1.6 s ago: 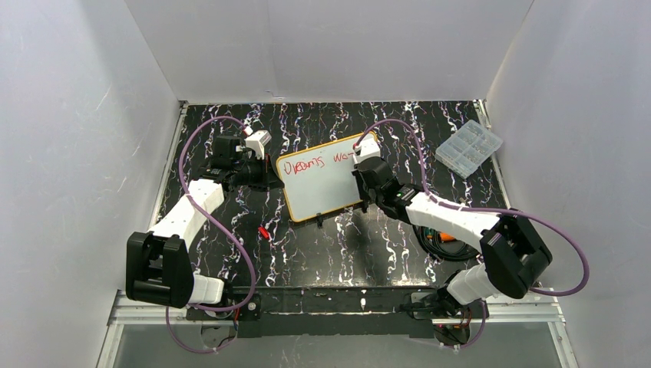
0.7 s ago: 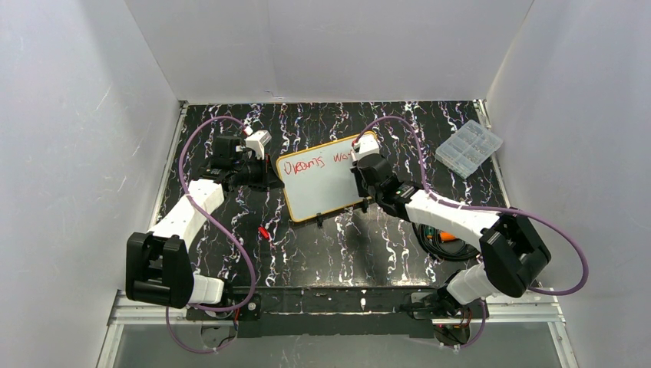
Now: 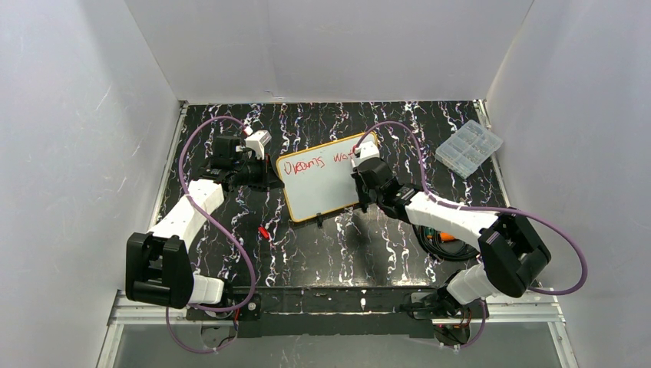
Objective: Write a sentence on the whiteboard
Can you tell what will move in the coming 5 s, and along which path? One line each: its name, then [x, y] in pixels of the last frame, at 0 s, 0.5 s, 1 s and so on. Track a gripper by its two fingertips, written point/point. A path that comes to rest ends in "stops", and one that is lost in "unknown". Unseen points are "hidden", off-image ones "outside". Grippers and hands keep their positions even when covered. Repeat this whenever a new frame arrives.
robot's right gripper: [358, 188]/[361, 187] [362, 189]/[365, 188] [362, 175]/[365, 174] [361, 176]/[364, 176] [363, 190]/[365, 189] [362, 187]/[365, 186] [363, 183]/[366, 183] [366, 182]/[368, 181] [366, 186]/[368, 185] stops

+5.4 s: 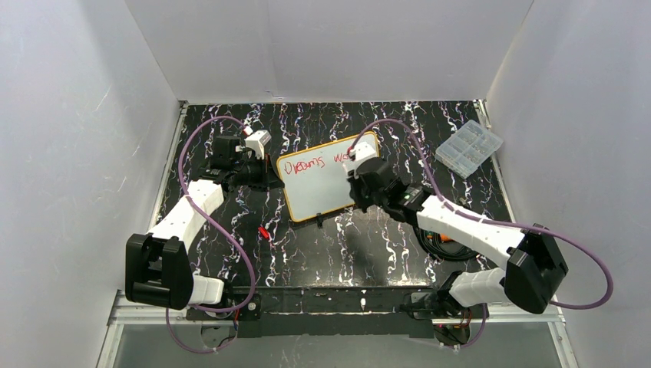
red marker: [352, 163] [310, 181] [298, 185] [296, 183] [295, 180] [293, 178] [294, 181] stops
robot's right gripper: [351, 194]/[353, 192] [314, 217]/[316, 215] [310, 217]/[312, 215] [310, 216]/[312, 214] [310, 214]/[312, 213] [308, 212]/[310, 210] [309, 216]/[312, 214] [309, 225]/[311, 223] [308, 219]/[310, 217] stops

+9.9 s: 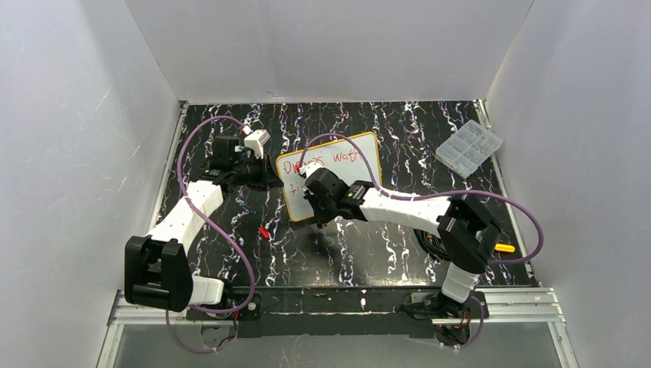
robot's right gripper: [317, 216]/[319, 214] [318, 215]/[320, 214] [316, 215]/[318, 214] [318, 218]/[320, 216] [319, 218]/[321, 217] [320, 229]/[322, 228] [317, 216]/[320, 215] [319, 209]/[322, 208] [318, 214]/[321, 213] [320, 222]/[323, 221] [320, 219]/[323, 218]

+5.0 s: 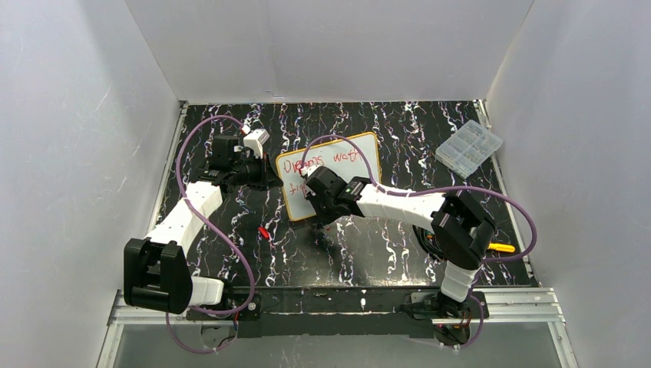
red marker: [305, 180] [305, 178] [308, 180] [311, 181] [315, 174] [320, 173] [318, 174] [315, 174] stops

